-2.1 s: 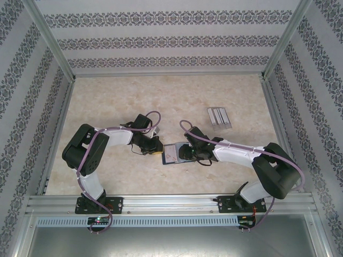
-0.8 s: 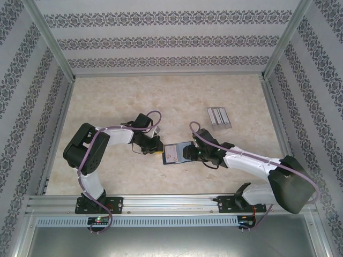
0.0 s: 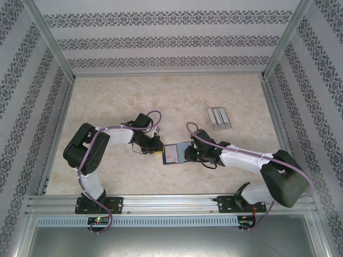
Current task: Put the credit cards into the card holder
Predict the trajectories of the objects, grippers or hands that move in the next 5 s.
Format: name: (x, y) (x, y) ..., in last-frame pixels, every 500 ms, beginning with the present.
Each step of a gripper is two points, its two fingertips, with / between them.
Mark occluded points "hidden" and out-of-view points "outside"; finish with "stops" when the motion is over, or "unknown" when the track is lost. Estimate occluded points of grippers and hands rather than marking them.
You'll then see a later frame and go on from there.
robot's right gripper: (187, 155)/(190, 156) (187, 154)/(189, 154) (189, 154)/(193, 154) (184, 155)/(189, 155) (176, 152)/(181, 153) (170, 151)/(174, 152) (182, 139)/(186, 140) (189, 156)/(192, 157) (188, 157)/(193, 158) (186, 157)/(187, 157) (186, 156)/(187, 156)

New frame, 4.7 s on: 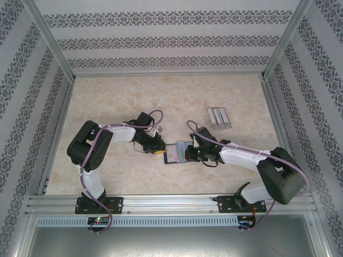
robot's left gripper: (164, 152)/(166, 151) (164, 152)/(168, 150) (162, 146)/(169, 144) (163, 137)/(169, 134) (169, 143)/(172, 141) (171, 149)/(174, 147) (176, 145)/(178, 144) (177, 146)/(179, 145) (178, 147)/(179, 146) (177, 146)/(180, 145) (174, 144)/(178, 143)
robot's right gripper: (186, 156)/(187, 156) (184, 154)/(187, 155) (180, 152)/(184, 152) (180, 147)/(183, 148) (178, 144)/(180, 146) (177, 147)/(180, 149) (175, 153)/(180, 153) (174, 153)/(180, 153) (172, 151)/(179, 151) (177, 151)/(181, 151) (177, 150)/(181, 150)

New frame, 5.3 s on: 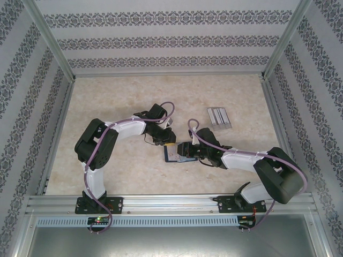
robot's right gripper: (177, 149)/(182, 150) (176, 153)/(181, 153) (177, 151)/(182, 152) (177, 151)/(183, 152) (184, 147)/(187, 148) (182, 147)/(183, 148) (179, 150)/(181, 151) stops

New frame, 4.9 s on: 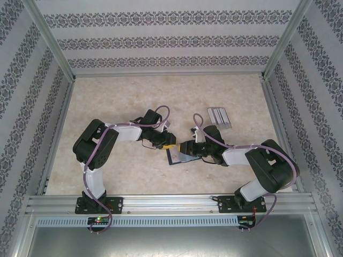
robot's left gripper: (172, 146)/(176, 144) (173, 146)/(175, 145) (173, 146)/(175, 145) (173, 146)/(176, 145) (171, 143)/(178, 141) (171, 143)/(178, 142) (173, 144)/(177, 144) (172, 144)/(178, 144) (165, 133)/(173, 133) (158, 136)/(168, 137) (153, 135)/(164, 135)
robot's right gripper: (178, 148)/(180, 149) (176, 149)/(181, 150) (178, 153)/(186, 152) (181, 154)/(184, 154) (184, 153)/(186, 153) (185, 151)/(186, 151) (187, 149)/(190, 149) (189, 152)/(191, 152) (191, 152)/(197, 152) (205, 136)/(212, 136) (212, 116)/(222, 116)

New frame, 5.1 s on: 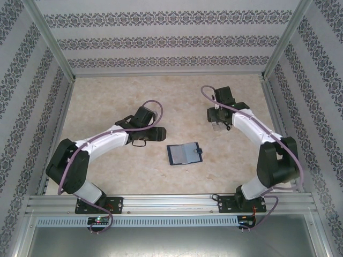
black credit card: hidden hidden (217, 117) (217, 116) (215, 115) (203, 127) (192, 145) (188, 154) (186, 154) (184, 153) (181, 153)
robot's left gripper: (150, 134)/(163, 135) (144, 134)/(161, 135) (145, 135)/(162, 136) (146, 137)/(163, 138) (148, 139)/(164, 141) (157, 144)/(170, 145) (163, 151)/(167, 151) stops
robot's right gripper: (212, 116)/(222, 115) (210, 116)/(219, 115) (216, 115)/(224, 113) (218, 113)/(223, 112) (219, 113)/(219, 113) (211, 115)/(211, 115) (193, 148)/(193, 148) (191, 151)/(191, 151) (191, 151)/(191, 151) (188, 150)/(188, 150) (184, 151)/(185, 152)

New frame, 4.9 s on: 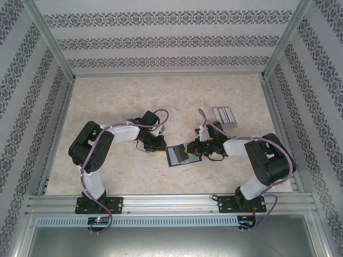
black credit card: (181, 153) (178, 154) (176, 155) (176, 156) (176, 157) (176, 157) (176, 157) (176, 157) stops
robot's right gripper: (185, 151)/(186, 151) (181, 152)/(183, 152) (182, 154)/(182, 154) (178, 157)/(180, 157) (184, 155)/(188, 155) (194, 154)/(198, 154) (189, 166)/(195, 167) (187, 165)/(192, 165) (186, 163)/(188, 163) (185, 162)/(187, 162) (181, 160)/(187, 160)

